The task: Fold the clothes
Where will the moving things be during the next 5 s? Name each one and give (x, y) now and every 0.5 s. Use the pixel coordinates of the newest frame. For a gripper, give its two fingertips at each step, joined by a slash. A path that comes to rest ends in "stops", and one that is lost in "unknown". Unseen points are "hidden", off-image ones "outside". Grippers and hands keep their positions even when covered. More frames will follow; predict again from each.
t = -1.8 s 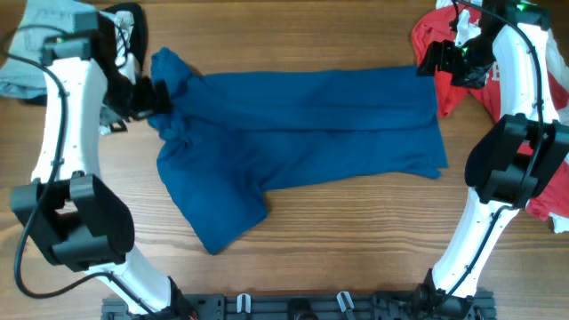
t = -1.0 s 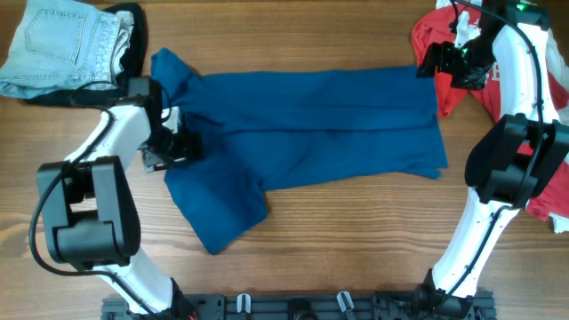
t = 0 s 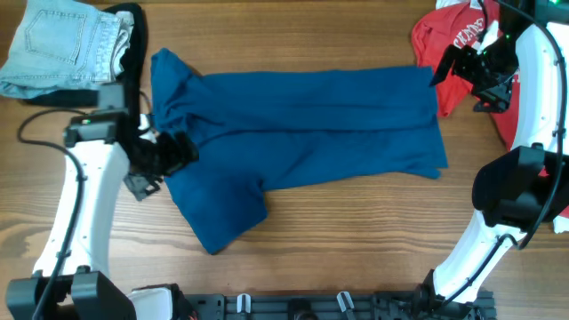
robot's left gripper: (162, 185)/(198, 158) (210, 237)/(239, 209) (213, 259)/(232, 231) (217, 254)/(234, 228) (197, 250)/(217, 220) (201, 251)/(221, 223) (219, 224)/(220, 224) (176, 183)/(176, 183) (175, 182)/(175, 182) (174, 184)/(174, 184) (156, 181)/(157, 181)
robot's right gripper: (432, 86)/(472, 109) (431, 90)/(468, 115) (430, 86)/(467, 110) (427, 83)/(465, 107) (427, 82)/(464, 105) (427, 80)/(465, 102) (428, 83)/(464, 105) (434, 110)/(471, 136) (418, 151)/(442, 171) (418, 162)/(434, 175) (434, 155)/(434, 156)

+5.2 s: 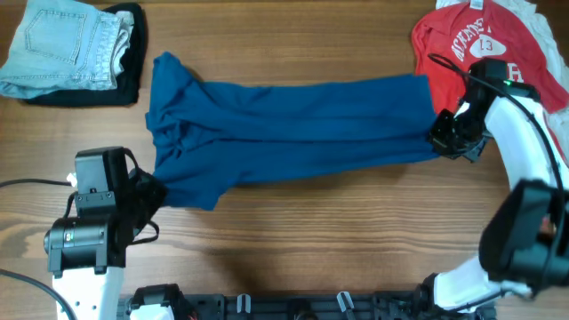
blue shirt: (274, 131) (279, 136) (277, 132) (276, 132) (276, 132) (275, 132) (296, 130) (297, 129) (276, 130) stops
robot's left gripper: (152, 189)/(152, 189) (145, 160)/(145, 160) (158, 119)/(158, 118) (158, 117)/(158, 117) (125, 137)/(152, 103) (105, 144)/(138, 111) (108, 148)/(141, 116) (109, 150)/(141, 118) (113, 155)/(146, 123) stops
robot's right gripper: (437, 150)/(437, 150) (446, 141)/(446, 141) (433, 129)/(434, 129) (425, 95)/(437, 101) (411, 108)/(444, 115) (411, 115)/(442, 117) (434, 127)/(435, 127) (408, 103)/(410, 103) (314, 113)/(343, 104) (328, 119)/(330, 119) (325, 145)/(325, 145)

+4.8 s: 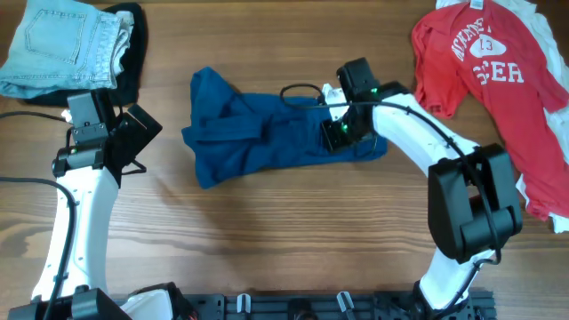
blue shirt: (276, 130) (276, 130) (276, 130) (276, 130) (276, 130) (277, 130) (240, 131) (226, 131) (263, 129) (284, 126) (279, 124)
robot's left gripper: (116, 153)/(148, 121) (121, 151)/(153, 120) (176, 148)/(206, 135) (175, 135)/(201, 132) (182, 125)/(208, 129) (198, 141)/(211, 140) (155, 132)/(156, 131) (203, 111)/(204, 111) (278, 120)/(279, 120) (274, 92)/(312, 99) (155, 55)/(196, 40)
robot's right gripper: (326, 143)/(326, 143) (308, 115)/(331, 108) (325, 75)/(366, 62) (326, 78)/(367, 65) (327, 79)/(369, 65) (327, 76)/(369, 62) (330, 81)/(348, 75) (320, 97)/(321, 97) (386, 59)/(386, 59) (386, 55)/(388, 54) (290, 89)/(313, 76)

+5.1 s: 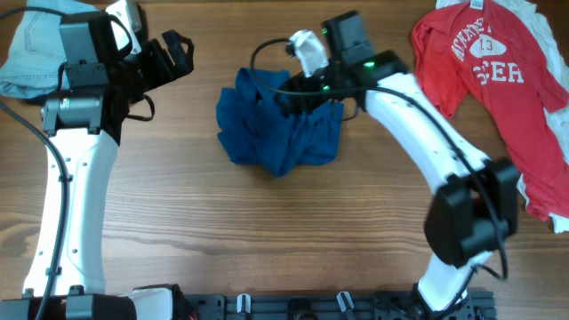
blue shirt: (278, 124) (278, 124) (284, 126) (316, 134) (329, 142) stops
robot's right gripper: (274, 100)/(298, 86) (273, 102)/(296, 91) (272, 112)/(275, 110) (357, 112)/(358, 112) (354, 153)/(380, 159) (338, 110)/(361, 106) (332, 155)/(336, 154) (355, 174)/(358, 174) (335, 110)/(360, 109) (338, 114)/(359, 115) (356, 108)/(380, 111)

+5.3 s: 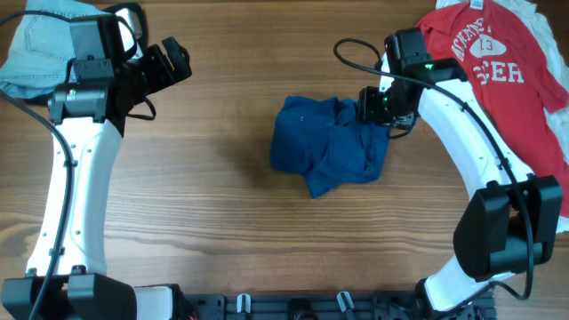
blue shirt: (328, 143) (328, 143) (328, 143) (328, 143) (328, 143) (327, 143) (326, 142) (325, 141) (312, 138) (300, 135) (294, 132)
robot's left gripper: (146, 72)/(187, 54) (146, 72)/(187, 55) (146, 73)/(187, 55) (146, 73)/(187, 55) (146, 74)/(187, 56) (146, 76)/(188, 58) (146, 76)/(188, 58) (147, 78)/(188, 60) (148, 86)/(189, 67) (241, 119)/(251, 119) (265, 148)/(272, 149)
robot's right gripper: (357, 116)/(382, 120) (349, 120)/(367, 122) (412, 129)/(413, 129) (360, 132)/(373, 136) (363, 137)/(364, 137) (405, 146)/(405, 146) (383, 117)/(397, 121) (362, 145)/(363, 145) (313, 119)/(316, 118) (380, 44)/(405, 52) (384, 47)/(408, 55)

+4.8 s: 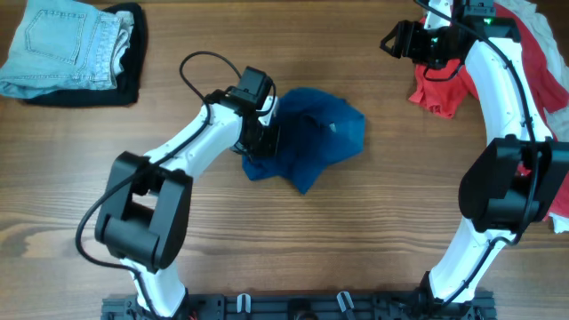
blue shirt: (301, 136) (284, 126) (268, 117) (264, 116) (260, 115) (258, 115) (251, 110) (217, 90) hidden hidden hidden
robot's left gripper: (272, 149)/(272, 149) (223, 129)/(260, 132) (176, 101)/(215, 103) (195, 69)/(235, 83) (295, 108)/(327, 137) (283, 129)/(313, 155) (283, 121)/(294, 129) (245, 85)/(247, 85) outside outside outside
robot's right gripper: (382, 45)/(407, 53) (386, 48)/(411, 55) (387, 51)/(413, 58) (385, 54)/(414, 61) (420, 36)/(453, 47) (450, 38)/(482, 54) (449, 41)/(480, 57) (445, 39)/(476, 55) (440, 37)/(472, 52) (425, 37)/(456, 50) (422, 37)/(452, 48)

